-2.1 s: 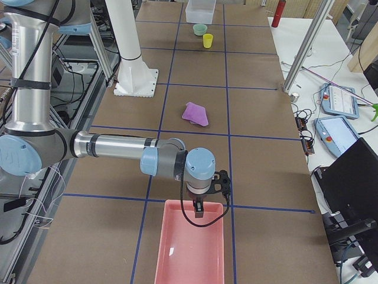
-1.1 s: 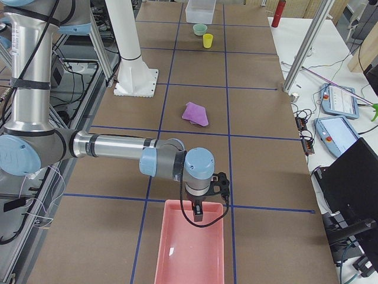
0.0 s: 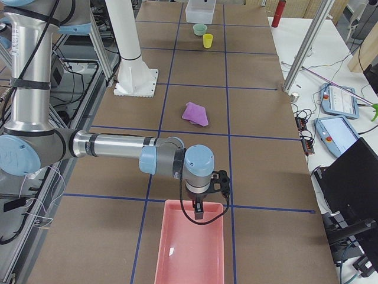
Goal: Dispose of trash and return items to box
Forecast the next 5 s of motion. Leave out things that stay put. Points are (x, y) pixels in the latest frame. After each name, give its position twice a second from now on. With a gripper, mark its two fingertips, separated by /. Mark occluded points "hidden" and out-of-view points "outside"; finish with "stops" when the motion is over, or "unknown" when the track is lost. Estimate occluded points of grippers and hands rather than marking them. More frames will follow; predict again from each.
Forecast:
pale green bowl: (200, 30) (200, 30) (200, 30) (200, 30) (200, 30) (200, 30) (200, 30) (199, 30) (200, 26) (202, 16) (205, 7)
robot's left gripper: (206, 1)/(205, 4) (208, 0)/(205, 4) (209, 6)/(208, 9) (209, 15)/(208, 20) (206, 22)/(204, 27) (204, 23)/(201, 28) (203, 26)/(201, 30) (202, 29)/(202, 30) (201, 25)/(201, 25) (204, 12)/(204, 12) outside

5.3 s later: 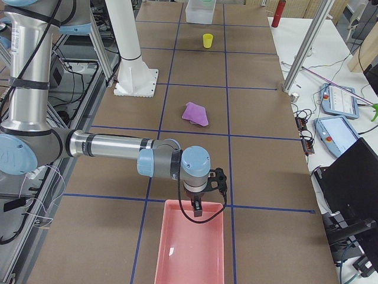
pale green bowl: (206, 1) (204, 3) (201, 5) (200, 6) stops
robot's left gripper: (208, 0)/(208, 0) (202, 5)/(201, 5) (201, 5)/(201, 5) (201, 6)/(201, 6) (200, 6)/(200, 7) (201, 6)/(201, 6) (202, 5)/(201, 6) outside outside (215, 7)/(215, 10) (213, 28)/(212, 32)

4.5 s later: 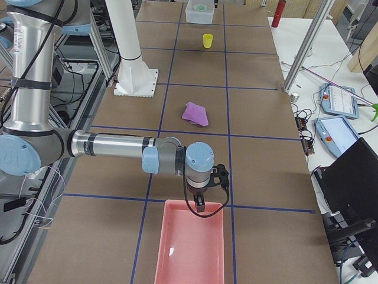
yellow cup: (208, 41) (208, 41) (208, 41) (208, 40) (208, 39) (208, 37) (209, 29) (210, 12) (210, 2) (208, 2) (206, 4)
robot's left gripper: (215, 6)/(215, 10) (213, 27)/(212, 32) (212, 32)/(211, 36) (209, 34)/(208, 37) (207, 37)/(206, 40) (207, 39)/(207, 39) (209, 28)/(209, 28) (213, 7)/(213, 7) outside outside (207, 5)/(207, 5)

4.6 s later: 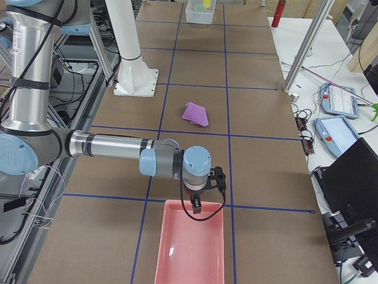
yellow cup: (207, 2) (206, 5) (205, 9) (204, 11) stops
robot's left gripper: outside/(207, 0) (207, 6)/(207, 7) (205, 9)/(204, 9) (203, 10)/(203, 11) (203, 11)/(203, 11) (207, 6)/(204, 10) (210, 0)/(209, 4) (210, 8)/(210, 11) (210, 11)/(210, 15) stops
robot's right gripper: (192, 187)/(195, 208) (191, 187)/(194, 209) (190, 188)/(194, 209) (190, 188)/(194, 209) (190, 188)/(194, 209) (191, 188)/(194, 209) (197, 177)/(201, 198) (203, 149)/(204, 167) (202, 118)/(201, 133) (204, 97)/(200, 110) (199, 98)/(195, 110)

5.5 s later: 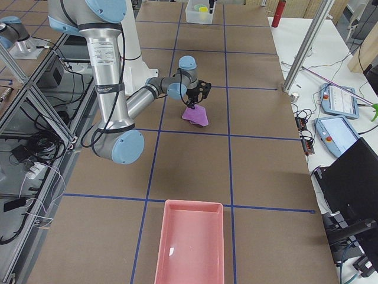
purple cloth: (196, 115) (195, 113) (195, 127) (196, 153) (197, 179) (194, 204) (192, 229) (190, 246) stops
robot's left gripper: (210, 12)/(210, 16) (210, 12)/(210, 15) (210, 12)/(210, 16) (209, 11)/(209, 15) (209, 11)/(209, 15) (209, 12)/(209, 16) (209, 12)/(209, 16) (209, 12)/(209, 16) (210, 10)/(210, 15) (210, 4)/(207, 9) outside/(206, 3)
robot's right gripper: (196, 103)/(193, 110) (194, 103)/(193, 104) (199, 100)/(199, 100) (203, 124)/(203, 125) (193, 167)/(193, 167) (183, 201)/(183, 201) (182, 228)/(182, 229) (190, 230)/(190, 240) (205, 197)/(206, 220) (212, 160)/(212, 179) (207, 156)/(207, 174)

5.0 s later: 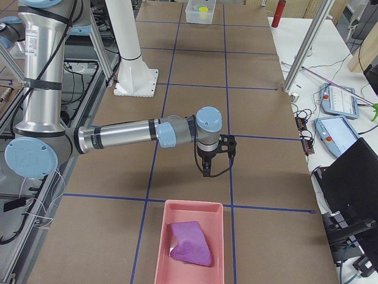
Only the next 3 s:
robot's right gripper: (206, 156)/(207, 174) (203, 158)/(204, 176) (200, 161)/(200, 180) (196, 169)/(197, 189) (195, 172)/(197, 192) stops

